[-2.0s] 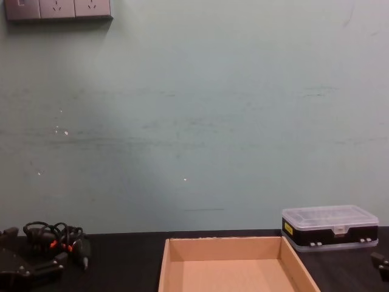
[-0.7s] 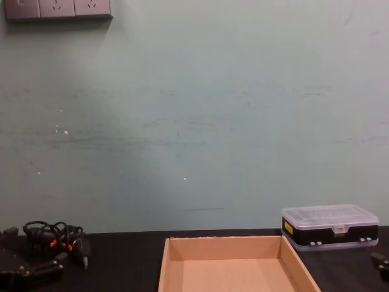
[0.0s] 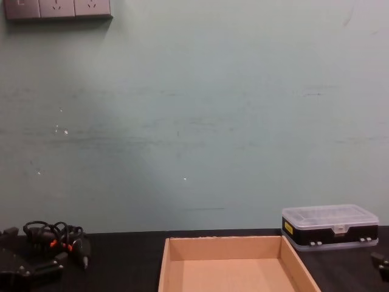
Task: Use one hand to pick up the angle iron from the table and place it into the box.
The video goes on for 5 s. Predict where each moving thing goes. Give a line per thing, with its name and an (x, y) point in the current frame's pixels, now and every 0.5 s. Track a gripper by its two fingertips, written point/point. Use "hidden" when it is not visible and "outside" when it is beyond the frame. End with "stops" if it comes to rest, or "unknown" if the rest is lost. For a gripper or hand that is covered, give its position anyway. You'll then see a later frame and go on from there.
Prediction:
robot's right gripper: (377, 260)/outside (377, 260)/outside (388, 253)/outside outside outside outside outside outside outside outside outside

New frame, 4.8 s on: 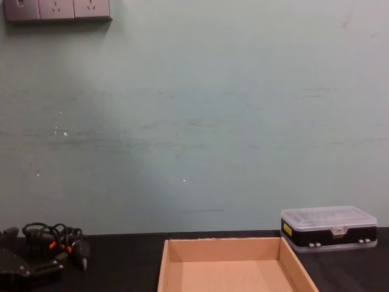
silver angle bracket: hidden hidden hidden (315, 237) (296, 250) (281, 263) (276, 270) (274, 280) (273, 284) stops
robot's right gripper: outside outside (382, 269)/outside (308, 233)/(326, 219) (279, 248)/(295, 236) (263, 260)/(279, 248) (261, 273)/(276, 261) (258, 275)/(277, 260) (256, 261)/(289, 237) (275, 228)/(311, 205) (306, 247)/(343, 220)

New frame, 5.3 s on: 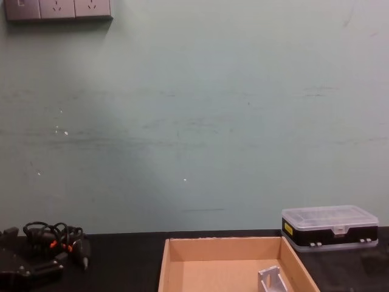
silver angle bracket: hidden hidden hidden hidden hidden hidden hidden hidden (276, 271) (244, 258) (240, 270)
robot's right gripper: outside/(364, 261) outside outside outside outside outside outside outside (255, 263)/(272, 248) (221, 257)/(238, 243) (219, 266)/(235, 253)

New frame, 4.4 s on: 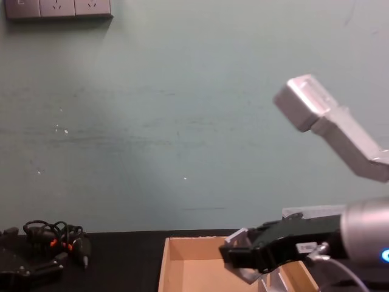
silver angle bracket: (244, 256) (241, 267) (237, 279) (234, 288) stops
robot's right gripper: (226, 253)/(242, 239) (219, 264)/(234, 251) (220, 278)/(235, 265) (216, 285)/(239, 265) (213, 275)/(248, 247) (230, 255)/(267, 225) outside/(303, 276) outside outside outside outside

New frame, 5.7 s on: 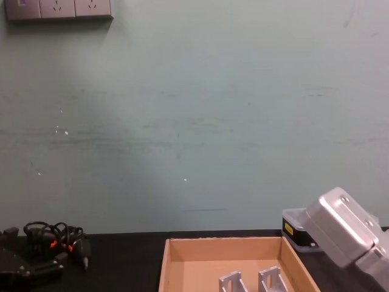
silver angle bracket: hidden hidden (290, 228) (275, 219) (263, 233) (257, 242) (253, 247) (250, 253) (246, 262) (245, 266) (245, 266)
robot's right gripper: outside outside (269, 223)/(287, 208) (257, 216)/(273, 204) (244, 230)/(260, 219) (240, 241)/(255, 230) (235, 244)/(250, 233) (233, 248)/(249, 236) (226, 246)/(256, 225) (237, 220)/(273, 197) (302, 222)/(344, 195)

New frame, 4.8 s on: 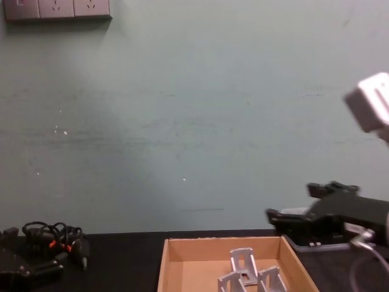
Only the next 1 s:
robot's right gripper: (273, 217)/(312, 191) (327, 234)/(371, 208) (326, 234)/(369, 207)

